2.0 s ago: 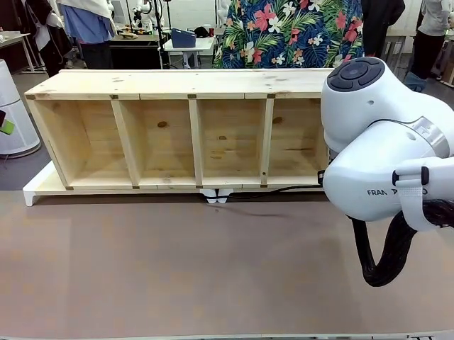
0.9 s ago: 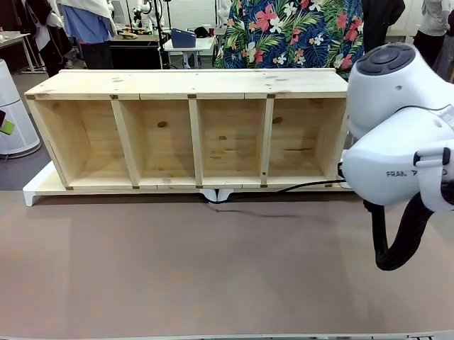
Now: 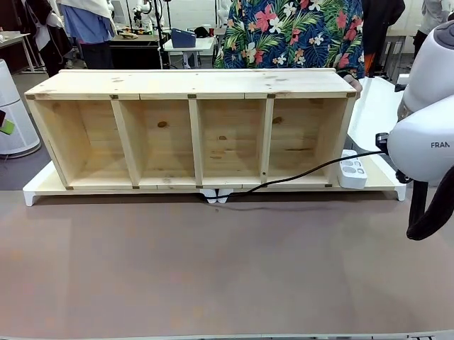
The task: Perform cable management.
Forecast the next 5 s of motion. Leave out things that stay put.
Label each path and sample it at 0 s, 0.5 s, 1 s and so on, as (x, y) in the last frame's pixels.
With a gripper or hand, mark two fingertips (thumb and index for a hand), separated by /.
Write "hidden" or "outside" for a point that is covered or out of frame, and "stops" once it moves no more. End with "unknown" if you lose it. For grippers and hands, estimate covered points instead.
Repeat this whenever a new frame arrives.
black power cable with plug: (308, 173) (309, 169) (307, 168) (304, 173) (301, 177) stops
human hand: (360, 86)/(357, 97) (361, 57)/(345, 67) (359, 60)/(344, 68) (343, 53)/(333, 59) (341, 50)/(333, 55) (346, 51)/(340, 55) (356, 52)/(350, 56) (360, 55)/(354, 59) (362, 57)/(356, 62) (364, 85)/(357, 91) (366, 114)/(358, 120)
robot's right gripper: (404, 162)/(397, 162) (402, 156)/(396, 156) (392, 144)/(386, 143) (383, 135)/(377, 134) (376, 139)/(370, 138) stops

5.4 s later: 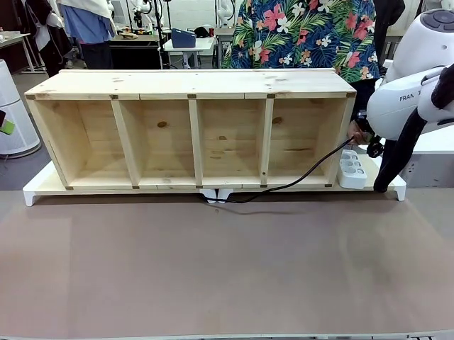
black power cable with plug: (301, 178) (301, 178) (301, 181) (298, 179) (297, 177) (298, 178) (303, 182) (308, 185) (315, 189) (321, 197) (318, 194)
human hand: (367, 136)/(359, 143) (367, 136)/(359, 143) (368, 137)/(360, 144) (367, 139)/(356, 144) (364, 140)/(353, 142) (370, 138)/(360, 136) (375, 135)/(364, 134) (388, 136)/(377, 138) (397, 138)/(386, 142) (386, 133)/(376, 134) (387, 127)/(377, 128)
robot's right gripper: (376, 141)/(370, 140) (374, 140)/(372, 140) (380, 141)/(368, 139) (385, 147)/(358, 143) (389, 145)/(357, 141) stops

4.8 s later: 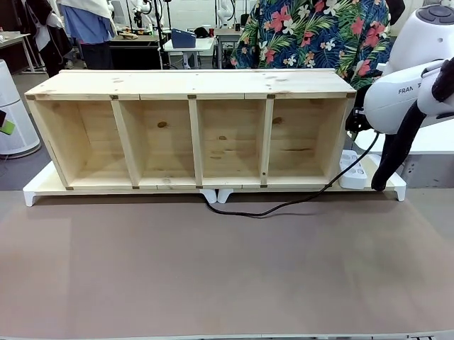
black power cable with plug: (319, 193) (316, 195) (348, 217) (342, 239) (338, 252) stops
human hand: (387, 127)/(377, 128) outside (426, 138)/(415, 144) (383, 130)/(373, 135) (358, 154)/(348, 154) (353, 158)/(344, 152) (353, 157)/(344, 150) (353, 158)/(344, 150) (353, 158)/(345, 151) stops

